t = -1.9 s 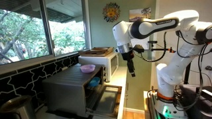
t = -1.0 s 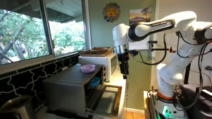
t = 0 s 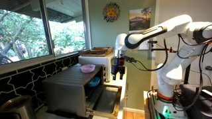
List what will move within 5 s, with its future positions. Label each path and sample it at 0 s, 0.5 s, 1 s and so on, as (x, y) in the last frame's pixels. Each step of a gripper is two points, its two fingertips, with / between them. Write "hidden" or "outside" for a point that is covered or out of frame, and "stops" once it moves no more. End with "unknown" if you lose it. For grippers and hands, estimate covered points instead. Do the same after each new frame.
blue bowl: (93, 82) (93, 82) (93, 82) (93, 82) (94, 82) (95, 82) (96, 82) (97, 82) (104, 81) (107, 72) (105, 64)
gripper: (121, 80)/(114, 80) (115, 80)/(107, 79) (110, 83)/(102, 79) (108, 85)/(100, 79) (107, 85)/(99, 79) (105, 86)/(98, 79) (101, 86)/(99, 84) (102, 85)/(101, 84) (110, 84)/(108, 83) (115, 74)/(114, 73) (111, 66)/(110, 65)

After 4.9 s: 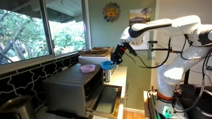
blue bowl: (108, 65) (98, 61) (92, 61) (89, 63) (88, 66) stops
gripper: (112, 68)/(111, 67) (104, 64)/(103, 63) (96, 63)/(94, 62) (95, 64)/(94, 64) (96, 64)/(90, 62) (97, 61)/(90, 58) (96, 61)/(94, 60) (99, 60)/(93, 59) (97, 65)/(93, 64) (95, 64)/(94, 64) (96, 65)/(94, 64)

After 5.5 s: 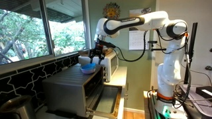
blue bowl: (88, 67) (88, 67) (88, 67) (88, 68) (88, 68) (89, 68) (92, 65) (97, 63) (96, 62) (93, 63) (91, 64)
purple bowl: (88, 69) (88, 69) (88, 69) (88, 69) (88, 69) (89, 69) (92, 67) (97, 64) (96, 62) (93, 63) (91, 63)
gripper: (99, 64)/(92, 63) (96, 65)/(94, 65) (95, 65)/(95, 65) (97, 66)/(93, 65) (99, 67)/(91, 66) (97, 69)/(94, 68) (97, 66)/(97, 66) (103, 60)/(103, 60) (102, 58)/(101, 58) (97, 57)/(97, 58) (94, 59)/(94, 59)

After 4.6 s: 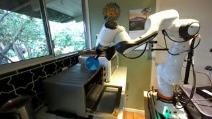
blue bowl: (92, 63) (91, 64) (92, 64) (92, 64) (91, 63) (90, 62) (89, 63) (88, 64) (87, 66) (88, 68) (88, 69)
purple bowl: (92, 63) (90, 63) (91, 63) (92, 63) (91, 63) (90, 62) (88, 63) (87, 64) (86, 66) (87, 68) (87, 68)
gripper: (96, 58)/(96, 59) (94, 59)/(93, 59) (95, 59)/(95, 60) (95, 60)/(95, 60) (95, 59)/(95, 60) (93, 56)/(93, 57) (91, 56)/(91, 57) (89, 57)/(89, 58) (89, 59)/(89, 60) (90, 59)/(90, 60) (91, 61)/(91, 61)

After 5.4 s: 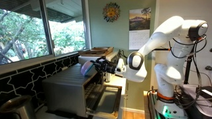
gripper: (90, 61)/(90, 63) (91, 60)/(90, 68) (91, 57)/(92, 67) (91, 55)/(92, 65) (91, 55)/(94, 65) (93, 55)/(95, 64) (95, 56)/(96, 64) (99, 50)/(97, 56) (99, 50)/(97, 56) (102, 56)/(99, 59) (102, 59)/(97, 59)

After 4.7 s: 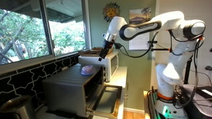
gripper: (103, 58)/(100, 61) (101, 58)/(96, 58) (102, 61)/(96, 60) (102, 65)/(94, 63) (101, 68)/(93, 66) (100, 68)/(91, 66) (101, 69)/(91, 67) (101, 69)/(92, 67) (103, 68)/(94, 66) (104, 67)/(95, 66) (104, 66)/(94, 65)

